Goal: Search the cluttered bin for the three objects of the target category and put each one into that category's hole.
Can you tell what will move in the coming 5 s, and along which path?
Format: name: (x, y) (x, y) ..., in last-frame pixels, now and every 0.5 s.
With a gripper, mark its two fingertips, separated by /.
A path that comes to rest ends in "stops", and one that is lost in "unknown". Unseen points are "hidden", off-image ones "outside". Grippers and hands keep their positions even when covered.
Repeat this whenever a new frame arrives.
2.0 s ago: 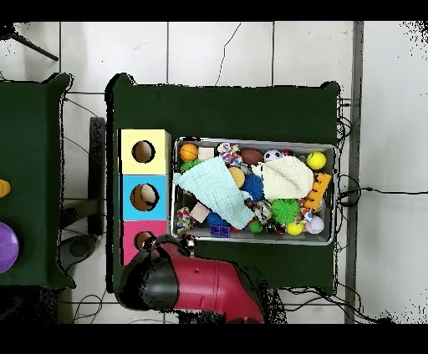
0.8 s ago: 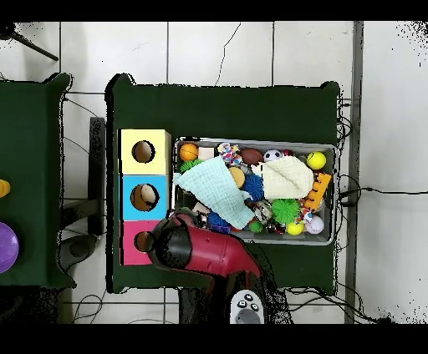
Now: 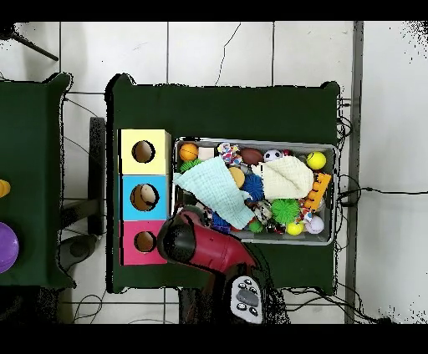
gripper: (194, 205)/(206, 207) (192, 203)/(205, 206) (185, 201)/(197, 205) (185, 200)/(197, 204) (186, 200)/(197, 205) (186, 202)/(197, 209) (187, 208)/(197, 215) (188, 208)/(197, 216) (188, 207)/(196, 216) (183, 221)/(188, 232) (182, 230)/(185, 243)

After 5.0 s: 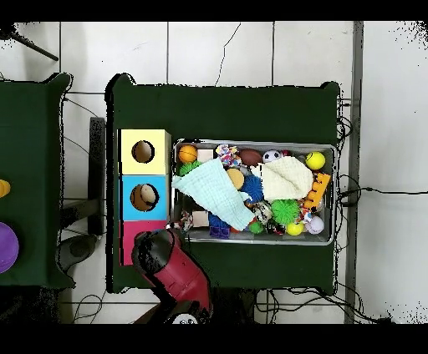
gripper: (183, 228)/(187, 241) (192, 228)/(196, 240) (191, 227)/(195, 238) (188, 227)/(193, 238) (190, 231)/(192, 235) (192, 232)/(193, 234) (192, 233)/(194, 235) (192, 233)/(193, 236) (192, 234)/(193, 237) (192, 235)/(193, 238) (189, 231)/(189, 231)

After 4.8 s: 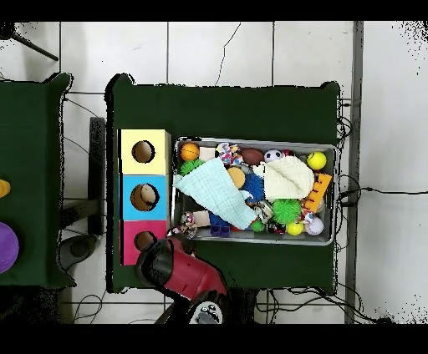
gripper: (189, 235)/(190, 235) (193, 226)/(196, 230) (192, 220)/(200, 230) (191, 218)/(199, 228) (189, 205)/(197, 215) (189, 196)/(197, 207) (189, 192)/(198, 201) (184, 192)/(192, 201) (185, 195)/(192, 205) (179, 213)/(186, 224) (184, 216)/(190, 228)

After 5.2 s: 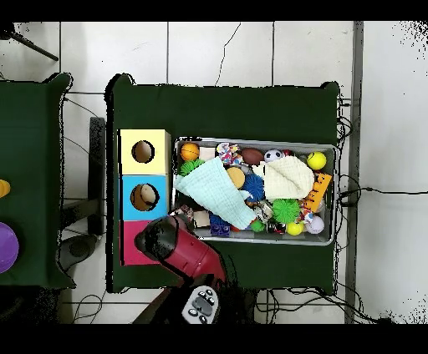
colorful crumpled paper ball: (186, 216) (186, 216) (185, 216) (185, 217) (185, 218) (185, 219) (187, 216) (190, 205) (180, 195) (167, 181) (157, 159)
gripper: (190, 214)/(196, 225) (190, 212)/(196, 223) (187, 212)/(192, 223) (187, 214)/(191, 224) (189, 220)/(189, 220) (189, 226)/(189, 226) (192, 220)/(192, 220) (194, 208)/(194, 208) (184, 200)/(184, 200) (170, 186)/(170, 186) (159, 164)/(159, 164)

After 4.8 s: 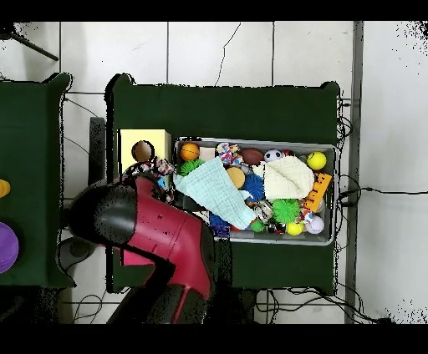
colorful crumpled paper ball: (162, 169) (150, 145) (142, 127) (141, 124) (141, 128) (137, 136) (136, 144) (138, 148) (141, 150) (145, 151) (146, 151)
gripper: (164, 174)/(164, 174) (151, 148)/(151, 148) (142, 130)/(142, 130) (142, 128)/(142, 128) (143, 133)/(143, 133) (139, 142)/(139, 142) (138, 151)/(138, 151) (136, 157)/(136, 157) (144, 159)/(144, 159) (153, 161)/(153, 161) (153, 159)/(153, 159)

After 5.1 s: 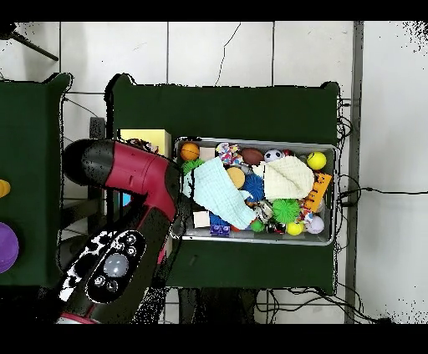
gripper: (153, 158)/(153, 158) (153, 157)/(153, 157) (148, 150)/(156, 162) (145, 148)/(153, 161) (131, 140)/(139, 153) (126, 134)/(134, 148) (136, 138)/(138, 140) (141, 137)/(141, 137) (142, 137)/(142, 137) (143, 139)/(143, 139) (147, 144)/(147, 144)

